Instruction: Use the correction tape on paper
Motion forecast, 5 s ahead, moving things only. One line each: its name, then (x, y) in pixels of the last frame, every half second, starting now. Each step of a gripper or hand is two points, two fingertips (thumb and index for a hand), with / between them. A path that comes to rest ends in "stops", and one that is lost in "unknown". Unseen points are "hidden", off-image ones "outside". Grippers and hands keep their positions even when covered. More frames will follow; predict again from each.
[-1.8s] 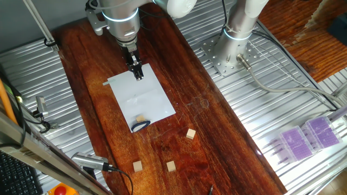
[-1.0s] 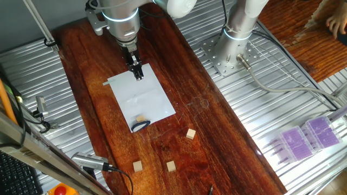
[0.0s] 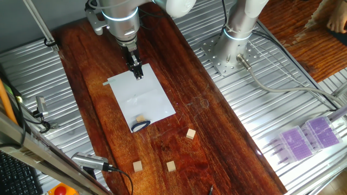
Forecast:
human hand: (327, 26)/(333, 31) outside outside (335, 20)/(338, 22) (332, 18)/(334, 22) (333, 13)/(336, 17) outside outside outside outside outside
gripper: (139, 79)/(129, 62) (136, 76)/(132, 68) (134, 72)/(134, 72) (135, 72)/(135, 72) (135, 72)/(135, 72) (135, 71)/(135, 71) (129, 85)/(129, 85) (128, 86)/(128, 86) (128, 91)/(128, 91) (128, 103)/(128, 103) (130, 106)/(128, 103)

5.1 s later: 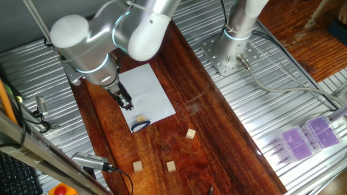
human hand: outside (336, 26)/(342, 28) (334, 26)/(340, 29) (331, 26)/(336, 30) (331, 27)/(336, 32) (335, 28)/(341, 33) (335, 30)/(341, 34) outside (341, 18)/(345, 29) (339, 20)/(344, 29) (339, 21)/(344, 29)
gripper: (131, 110)/(127, 104) (130, 114)/(126, 107) (130, 111)/(128, 108) (129, 117)/(127, 112) (130, 128)/(127, 120) (131, 127)/(127, 120) (132, 129)/(128, 121) (133, 128)/(130, 120) (134, 131)/(129, 120) (137, 131)/(132, 120) (137, 131)/(132, 120)

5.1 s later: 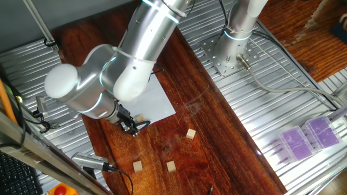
human hand: (339, 21)/(344, 29) (339, 21)/(344, 28) (337, 24)/(342, 30) outside (329, 23)/(335, 28) (330, 23)/(337, 28) outside outside outside outside outside

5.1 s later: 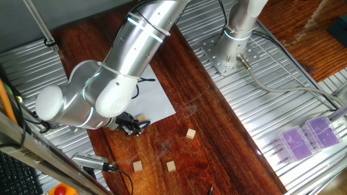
blue correction tape: (140, 126) (140, 126) (140, 126) (140, 126) (140, 126) (140, 126) (141, 126) (141, 126) (140, 125) (140, 124) (138, 120)

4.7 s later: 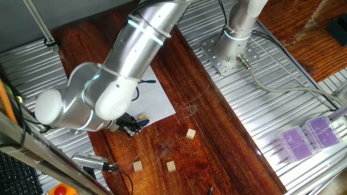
blue correction tape: (140, 124) (137, 117) (136, 108) (137, 108) (136, 107) (134, 105) (133, 103) (132, 101) (132, 100) stops
gripper: (141, 127)/(140, 125) (138, 123)/(136, 121) (138, 113)/(136, 111) (138, 110)/(136, 108) (137, 110)/(135, 108) (136, 107)/(133, 106) (135, 108)/(133, 106) (134, 104)/(131, 103) (133, 104)/(130, 103) (132, 104)/(130, 103) (131, 101)/(129, 100)

